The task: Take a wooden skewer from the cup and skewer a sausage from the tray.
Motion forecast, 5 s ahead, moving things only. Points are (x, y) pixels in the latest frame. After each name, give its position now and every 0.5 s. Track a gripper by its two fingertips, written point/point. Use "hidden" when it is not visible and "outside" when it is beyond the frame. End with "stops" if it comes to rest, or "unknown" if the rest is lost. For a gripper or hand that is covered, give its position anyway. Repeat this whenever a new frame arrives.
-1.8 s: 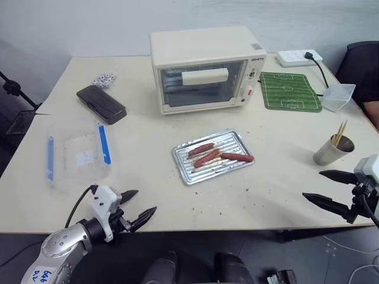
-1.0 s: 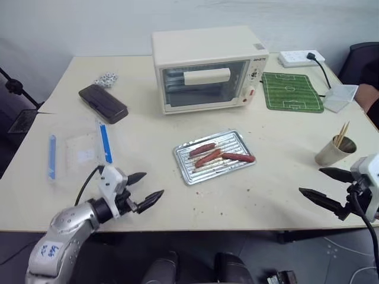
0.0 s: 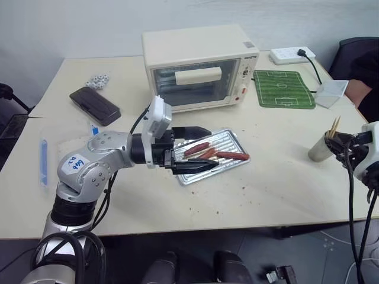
wooden skewer: (330, 135) (331, 132) (332, 130) (332, 130) (328, 131) (326, 131) (324, 131) (322, 130) (322, 130) (324, 124) (331, 109)
metal cup: (328, 146) (326, 143) (324, 140) (320, 138) (318, 139) (318, 139) (317, 140) (317, 140) (317, 140) (317, 139) (316, 137)
left gripper: (212, 133)/(220, 163) (211, 130)/(219, 161) (211, 127)/(219, 158) (209, 125)/(217, 156) (209, 124)/(217, 155) (209, 124)/(217, 155) (211, 125)/(218, 156) (212, 126)/(220, 158) (215, 127)/(222, 158) (216, 124)/(224, 156) (217, 119)/(225, 150)
right gripper: (329, 131)/(324, 137) (330, 129)/(324, 135) (331, 126)/(324, 134) (331, 126)/(322, 133) (328, 127)/(319, 134) (327, 126)/(321, 130) (328, 123)/(324, 127) (333, 119)/(329, 123) (333, 132)/(328, 135) (334, 128)/(329, 131) (346, 105)/(344, 108)

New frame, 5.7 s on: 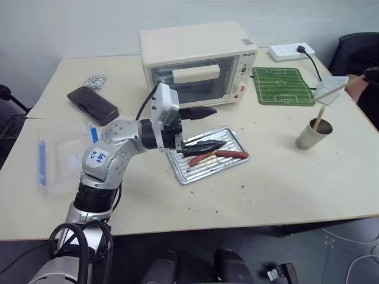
wooden skewer: (340, 88) (230, 104) (226, 91) (228, 89) (231, 91) (228, 94) (179, 129) (171, 142) (170, 138) (172, 136) (175, 139)
metal cup: (314, 134) (314, 134) (313, 133) (313, 133) (313, 133) (313, 133) (308, 130) stops
left gripper: (217, 111)/(227, 143) (208, 93)/(219, 125) (207, 91)/(217, 113) (209, 92)/(216, 107) (213, 96)/(217, 105) (211, 99)/(213, 103) (169, 129)/(171, 132) (160, 142)/(161, 146) (160, 138)/(161, 142) (162, 135)/(163, 140) (164, 137)/(166, 141)
right gripper: (364, 72)/(365, 76) (261, 86)/(262, 90) (258, 76)/(259, 80) (260, 72)/(259, 78) (261, 71)/(257, 81) (264, 72)/(259, 85) (252, 124)/(237, 140) (227, 138)/(220, 157) (223, 144)/(218, 159) (226, 146)/(223, 155) (237, 144)/(234, 152)

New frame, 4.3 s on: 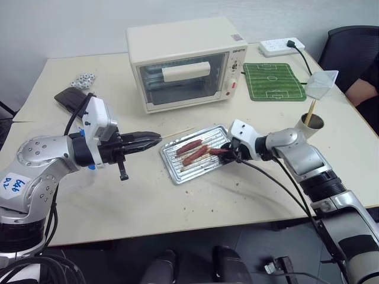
wooden skewer: (171, 135) (174, 138) (176, 140) (185, 148) (194, 154) (196, 156) (196, 155) (195, 155) (196, 155) (200, 155) (183, 152)
red sausage: (225, 152) (233, 150) (241, 147) (243, 150) (237, 153) (238, 155) (238, 155) (238, 157) (237, 159) (232, 157) (204, 152)
left gripper: (161, 135)/(162, 139) (163, 136)/(165, 140) (166, 138)/(167, 141) (174, 147)/(175, 152) (183, 152)/(183, 156) (184, 152)/(184, 157) (182, 152)/(182, 156) (183, 152)/(183, 157) (184, 151)/(184, 156) (188, 151)/(187, 156) (172, 150)/(172, 154)
right gripper: (222, 146)/(219, 157) (232, 145)/(230, 154) (243, 143)/(241, 150) (246, 145)/(245, 154) (240, 148)/(239, 158) (242, 150)/(240, 160) (242, 150)/(241, 160) (242, 152)/(240, 162) (241, 154)/(239, 165) (236, 152)/(235, 162) (233, 141)/(232, 155)

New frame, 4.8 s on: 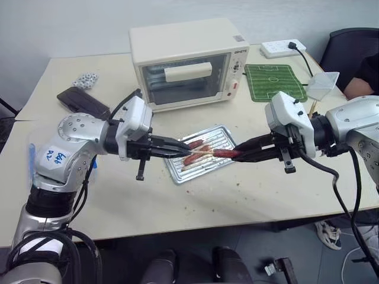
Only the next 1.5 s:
wooden skewer: (204, 152) (151, 151) (97, 151) (60, 158)
red sausage: (229, 154) (168, 149) (107, 144) (65, 149)
left gripper: (192, 149)/(191, 153) (141, 152)/(142, 155) (91, 155)/(94, 157) (43, 158)/(58, 156)
right gripper: (233, 149)/(232, 159) (234, 130)/(232, 148) (234, 112)/(233, 138) (234, 98)/(233, 130)

